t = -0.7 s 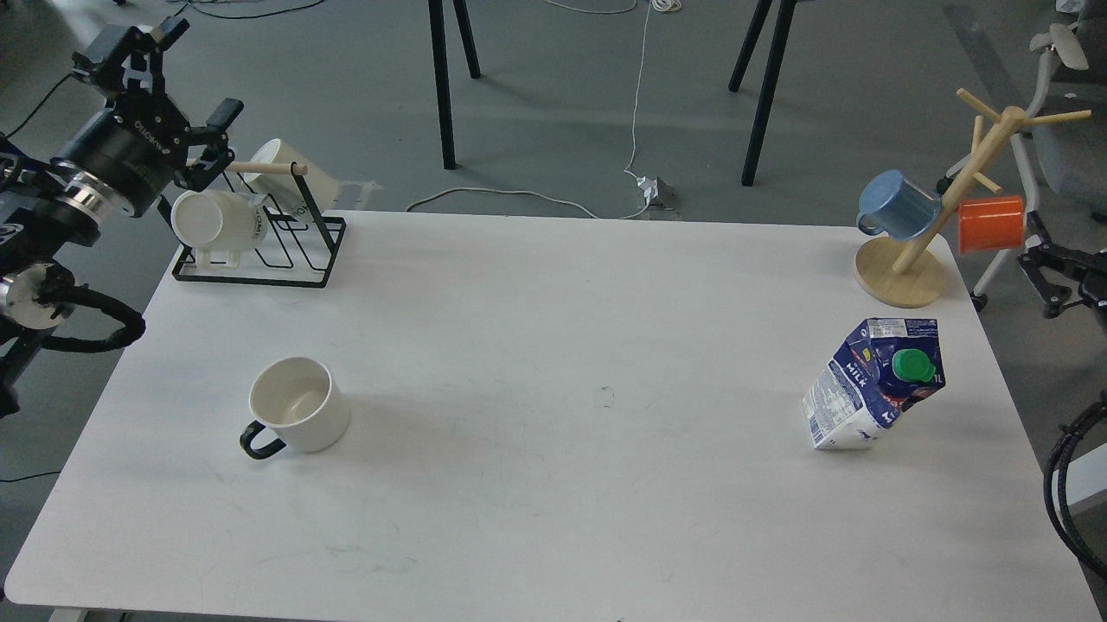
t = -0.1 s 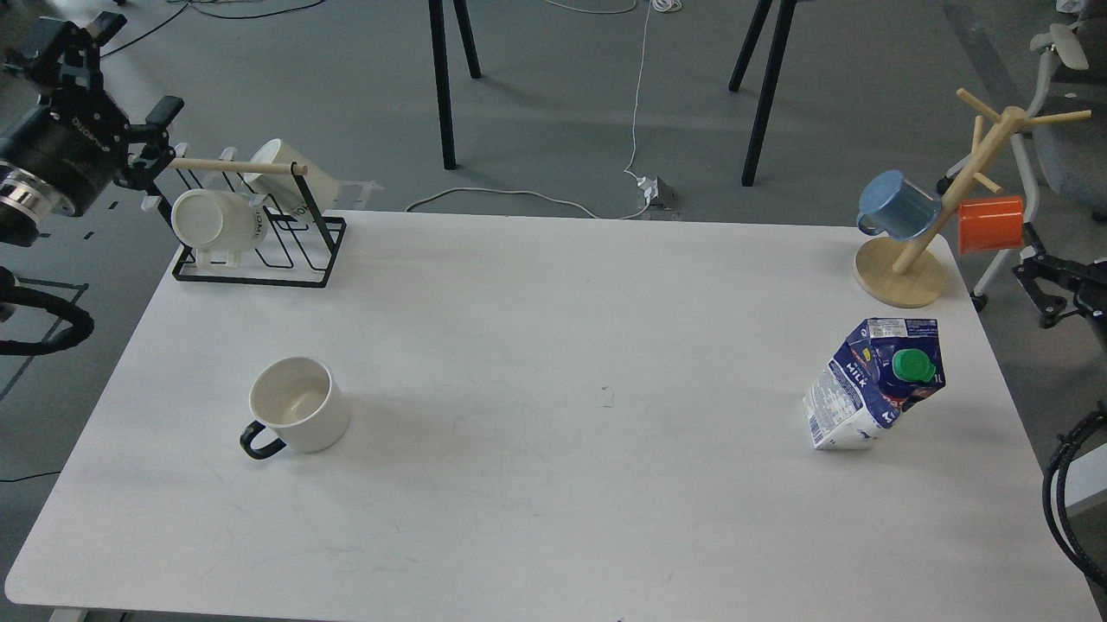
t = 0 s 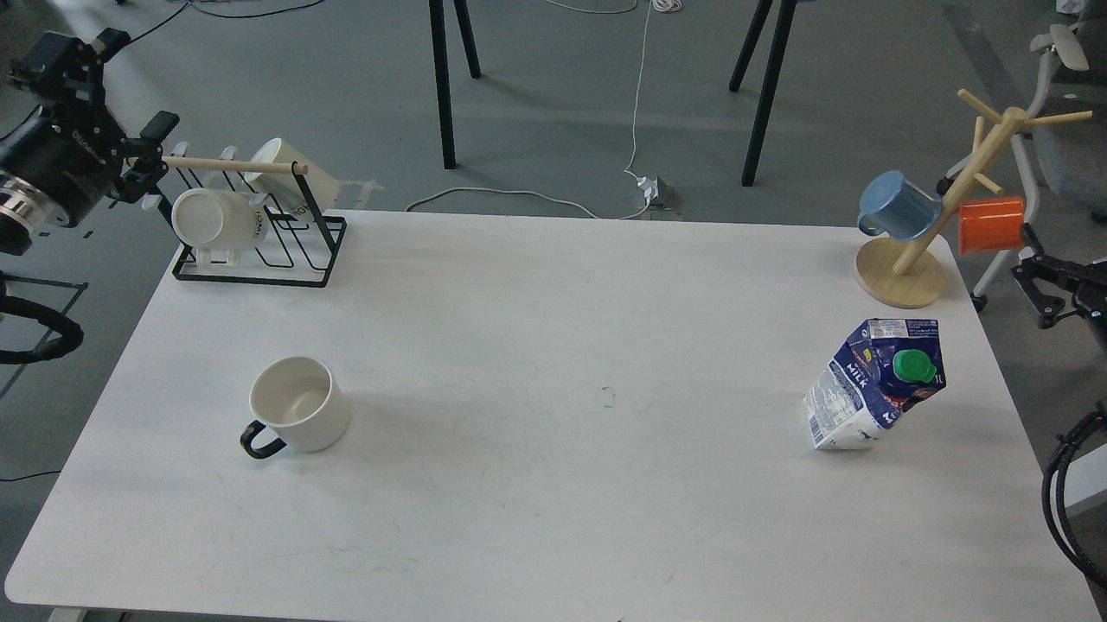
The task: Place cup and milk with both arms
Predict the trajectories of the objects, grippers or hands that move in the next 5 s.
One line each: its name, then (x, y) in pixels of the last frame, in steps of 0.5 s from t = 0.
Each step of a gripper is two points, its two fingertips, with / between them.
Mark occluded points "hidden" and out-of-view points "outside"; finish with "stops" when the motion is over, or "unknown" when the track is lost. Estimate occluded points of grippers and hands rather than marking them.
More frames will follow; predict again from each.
white mug with black handle: (297, 406) (297, 406) (297, 406) (297, 406) (297, 406) (296, 408) (316, 408) (418, 407) (520, 406) (536, 427) (522, 432)
robot's left gripper: (124, 55)/(166, 128) (257, 220)/(215, 250) (247, 290)/(195, 306) (256, 374)/(201, 380) (289, 383)/(239, 389) (288, 394)/(259, 396) (279, 370)/(278, 370) (343, 338)/(343, 338) (484, 361)/(483, 361) (511, 400)/(504, 398) (501, 400)/(477, 393)
robot's right gripper: outside/(1025, 224) outside/(1024, 238) outside/(1027, 252) outside/(1025, 254) outside/(1024, 266) outside/(1024, 271) outside/(1027, 270) outside/(1027, 272) outside/(1048, 261) outside/(1045, 262) outside/(1039, 269)

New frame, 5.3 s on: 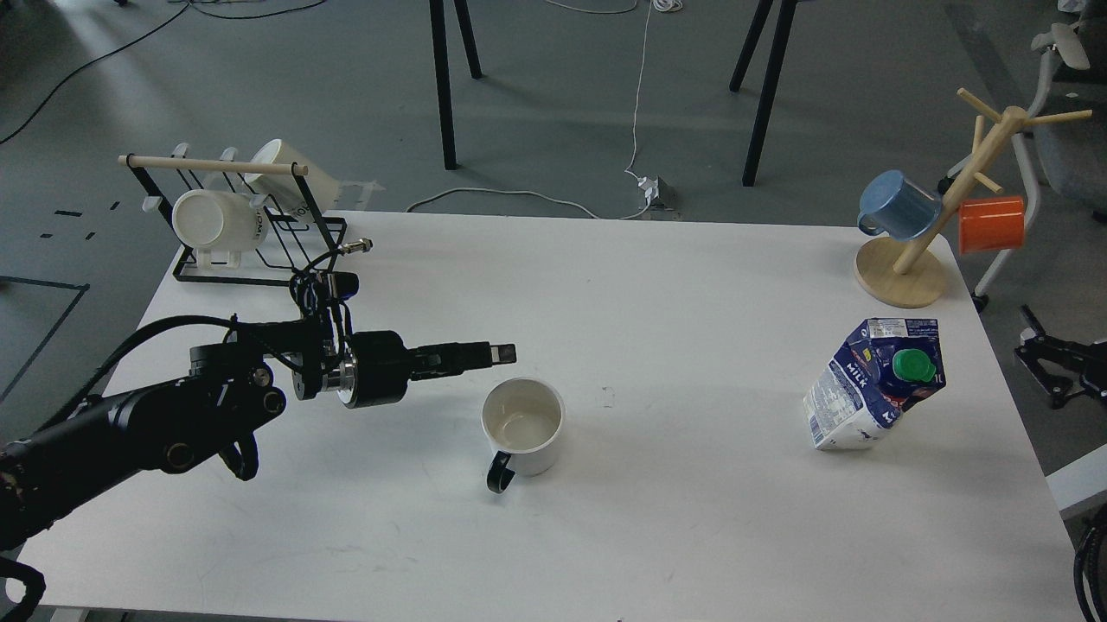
blue and white milk carton with green cap: (872, 384) (872, 384) (872, 384) (872, 384) (873, 384) (847, 379) (801, 379) (698, 406) (672, 418) (661, 423) (661, 423)
robot's left gripper: (506, 364)/(470, 367) (441, 270)/(434, 316) (441, 298)/(430, 341) (439, 317)/(426, 358) (438, 322)/(422, 362) (433, 334)/(414, 371) (428, 336)/(407, 371) (426, 350)/(405, 384) stops
robot's right gripper: outside/(1023, 301) (1090, 412)/(1000, 430) (949, 424)/(874, 440) (921, 414)/(848, 428) (891, 389)/(823, 402) (868, 381)/(840, 386) (819, 366)/(792, 374) (707, 408)/(681, 422) (684, 416)/(653, 434) (708, 418)/(644, 454) (739, 460)/(675, 501)

